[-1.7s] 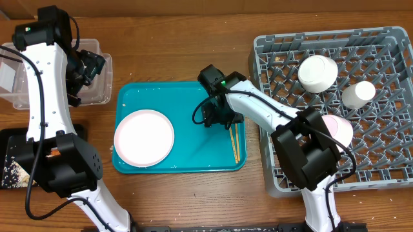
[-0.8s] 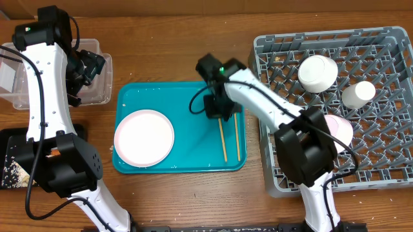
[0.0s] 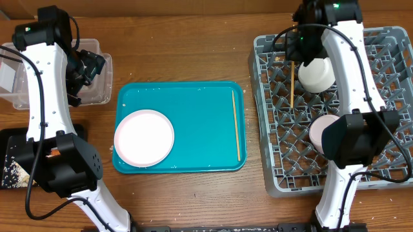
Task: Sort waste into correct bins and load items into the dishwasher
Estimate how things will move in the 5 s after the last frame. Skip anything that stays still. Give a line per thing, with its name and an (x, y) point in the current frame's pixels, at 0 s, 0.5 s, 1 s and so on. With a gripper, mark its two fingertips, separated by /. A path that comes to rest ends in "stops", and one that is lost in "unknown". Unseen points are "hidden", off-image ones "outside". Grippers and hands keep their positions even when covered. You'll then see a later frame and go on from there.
wooden chopstick: (236, 125) (236, 125) (236, 125) (236, 125) (236, 125) (236, 125) (232, 126) (228, 130) (253, 102) (280, 74) (271, 85)
right gripper: (291, 61)/(295, 61) (282, 64)/(294, 65) (273, 65)/(299, 68) (230, 81)/(260, 85) (210, 103)/(242, 105) (215, 116)/(244, 115) (224, 122)/(236, 122) (225, 127)/(230, 126) (251, 98)/(255, 98) (278, 68)/(282, 68) (268, 72)/(277, 74)

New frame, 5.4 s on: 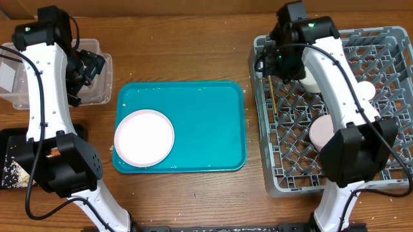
pale pink plate: (144, 138) (144, 138) (144, 138) (144, 138) (160, 130) (201, 109) (211, 107) stops
right gripper: (263, 72)/(286, 80) (197, 97)/(226, 103) (165, 122)/(189, 128) (167, 131)/(181, 136) (185, 128)/(191, 131) (222, 110)/(227, 112) (220, 109)/(233, 112) (183, 116)/(206, 120) (176, 120)/(196, 124) (181, 124)/(196, 127) (180, 130)/(194, 132)

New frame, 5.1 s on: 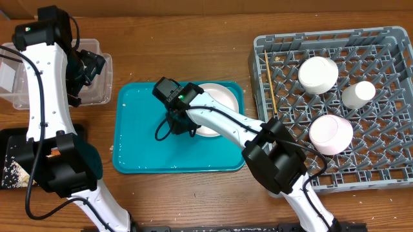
pale pink plate: (210, 110) (197, 121) (195, 124) (195, 124) (194, 124) (196, 121) (211, 102) (290, 52) (312, 44) (312, 51) (304, 54)
right gripper: (179, 131)/(194, 133) (165, 135)/(189, 139) (203, 92)/(232, 102) (212, 111)/(234, 119) (215, 121)/(228, 127) (221, 123)/(226, 126) (235, 102)/(240, 105) (311, 63)/(316, 66) (316, 63)/(321, 64) (312, 67)/(318, 69) (303, 69)/(308, 71)

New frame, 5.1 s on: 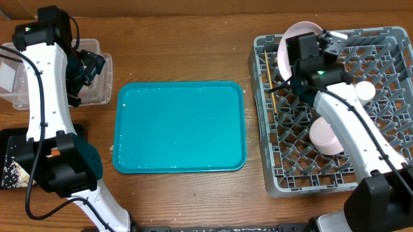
pale pink plate: (302, 55) (299, 56) (294, 61) stops
right gripper: (301, 70)/(307, 72) (293, 69)/(299, 72) (272, 71)/(294, 76) (267, 74)/(298, 83) (267, 90)/(302, 101) (256, 110)/(293, 118) (241, 116)/(282, 122) (237, 121)/(279, 125) (236, 121)/(278, 127) (269, 111)/(314, 111) (277, 116)/(317, 115)

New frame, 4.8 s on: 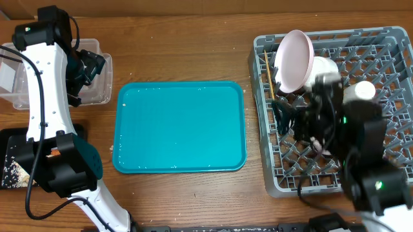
left gripper: (76, 103)/(101, 66) (76, 103)/(101, 66) (76, 103)/(101, 66) (76, 103)/(101, 66) (76, 103)/(101, 66) (76, 103)/(101, 66) (76, 103)/(101, 66) (77, 101)/(103, 65) (78, 88)/(117, 61) (81, 69)/(134, 55) (100, 99)/(150, 93)
right gripper: (276, 105)/(319, 108) (279, 133)/(314, 124) (290, 133)/(325, 127) (294, 132)/(329, 127) (297, 130)/(333, 128) stops

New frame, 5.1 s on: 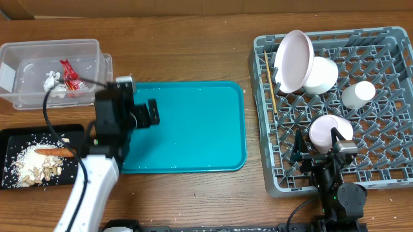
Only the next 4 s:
left gripper: (104, 105)/(153, 101) (108, 121)/(155, 118) (109, 127)/(152, 125) (110, 134)/(148, 131) (109, 138)/(146, 135) (106, 136)/(143, 133) stops

